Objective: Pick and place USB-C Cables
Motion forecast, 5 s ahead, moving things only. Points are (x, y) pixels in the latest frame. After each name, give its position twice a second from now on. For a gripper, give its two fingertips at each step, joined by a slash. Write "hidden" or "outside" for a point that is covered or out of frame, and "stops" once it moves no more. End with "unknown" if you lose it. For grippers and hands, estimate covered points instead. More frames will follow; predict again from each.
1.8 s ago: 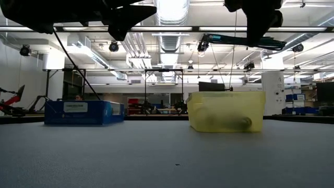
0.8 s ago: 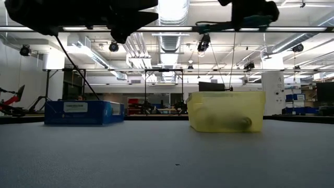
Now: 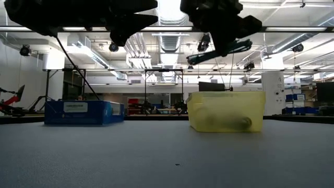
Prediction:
teal coiled USB-C cable: (220, 52) (217, 62) (215, 72) (214, 81) (215, 83) (217, 85) (216, 87) (216, 88) (213, 92) (213, 98) (212, 104)
robot's left gripper: (156, 17)/(155, 4) (152, 27)/(151, 16) (152, 33)/(151, 23) (152, 35)/(150, 25) (151, 35)/(150, 26) (151, 38)/(150, 29) (151, 41)/(149, 32) (151, 41)/(149, 32) (152, 32)/(151, 22) (152, 20)/(150, 8) (150, 17)/(149, 4)
robot's right gripper: (221, 55)/(223, 56) (215, 82)/(217, 82) (213, 83)/(215, 83) (214, 85)/(216, 85) (214, 85)/(216, 85) (217, 89)/(219, 89) (215, 92)/(218, 92) (218, 94)/(220, 94) (215, 97)/(217, 97) (215, 101)/(217, 101) (208, 103)/(210, 103)

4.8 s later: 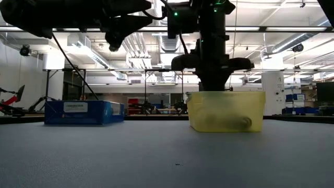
teal coiled USB-C cable: (212, 102) (212, 105) (212, 106) (212, 106) (212, 106) (216, 108) (219, 109) (222, 111) (225, 114) stops
robot's left gripper: (150, 17)/(149, 5) (150, 16)/(148, 2) (149, 12)/outside (143, 10)/outside (143, 11)/outside (143, 11)/outside (143, 12)/outside (143, 11)/outside (143, 12)/outside (118, 14)/(114, 3) (82, 20)/(80, 18)
robot's right gripper: (211, 103)/(213, 103) (205, 103)/(212, 102) (203, 77)/(212, 78) (180, 78)/(180, 78) (187, 94)/(187, 94) (190, 93)/(190, 93) (194, 94)/(194, 94) (201, 107)/(201, 107) (201, 110)/(201, 110) (210, 77)/(210, 77) (224, 59)/(224, 59)

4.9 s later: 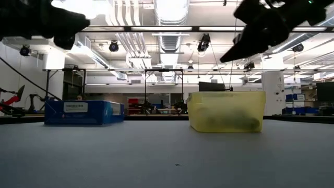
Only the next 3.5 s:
robot's left gripper: (88, 18)/(84, 14) (72, 21)/(72, 21) (75, 29)/(75, 29) (76, 33)/(76, 33) (78, 39)/(78, 39) (79, 43)/(78, 43) (79, 47)/(79, 47) (79, 49)/(79, 49)
robot's right gripper: (219, 60)/(219, 60) (245, 52)/(245, 52) (262, 27)/(262, 27) (266, 33)/(266, 33) stops

